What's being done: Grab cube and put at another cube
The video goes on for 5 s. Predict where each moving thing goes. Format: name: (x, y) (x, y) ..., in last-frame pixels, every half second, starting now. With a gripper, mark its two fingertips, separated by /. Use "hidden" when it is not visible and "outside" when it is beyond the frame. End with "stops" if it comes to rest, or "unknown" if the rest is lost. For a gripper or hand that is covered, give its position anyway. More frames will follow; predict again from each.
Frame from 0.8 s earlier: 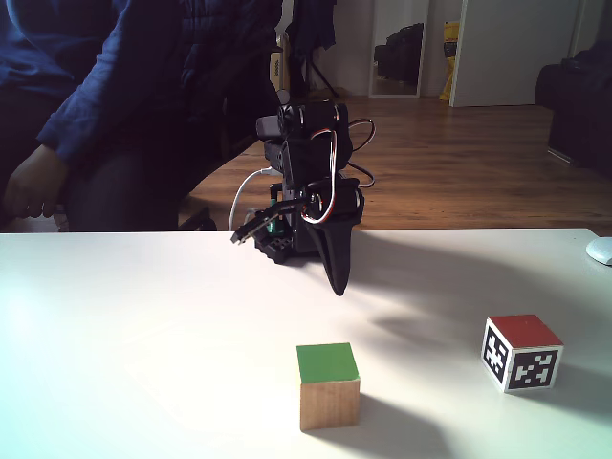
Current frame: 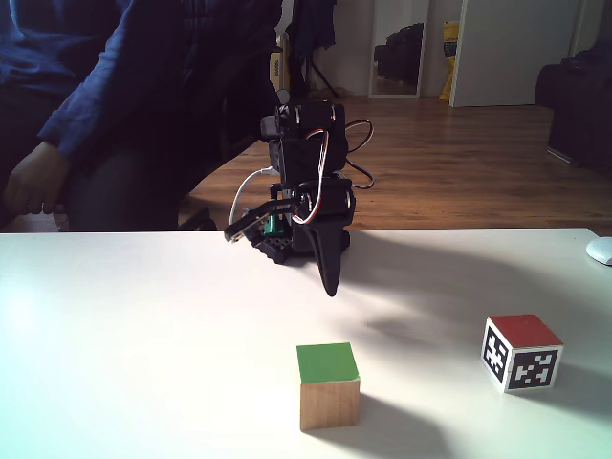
wooden cube with green top: (328, 386) (328, 386) (328, 386) (328, 386) (328, 386) (328, 386) (327, 386) (327, 385) (375, 325) (437, 259) (496, 242)
gripper: (332, 295)/(332, 295) (332, 291)/(332, 291) (328, 252)/(334, 248) (327, 273)/(333, 289) (332, 316)/(339, 359) (323, 347)/(326, 404) (317, 362)/(319, 421) (318, 376)/(319, 421) (322, 374)/(322, 408) (422, 257)/(443, 271) (477, 243)/(507, 254)

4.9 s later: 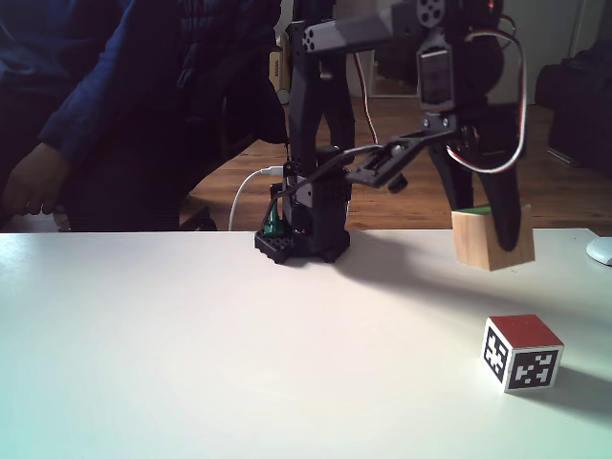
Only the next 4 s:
wooden cube with green top: (492, 236) (511, 263) (530, 290) (531, 296) (533, 302) (534, 307) stops
gripper: (470, 239)/(499, 250) (495, 266)/(527, 282) (506, 286)/(537, 306) (506, 297)/(537, 319) (504, 300)/(544, 334) (509, 263)/(560, 299) (406, 162)/(426, 150) (313, 259)/(313, 259) (311, 292)/(311, 292)

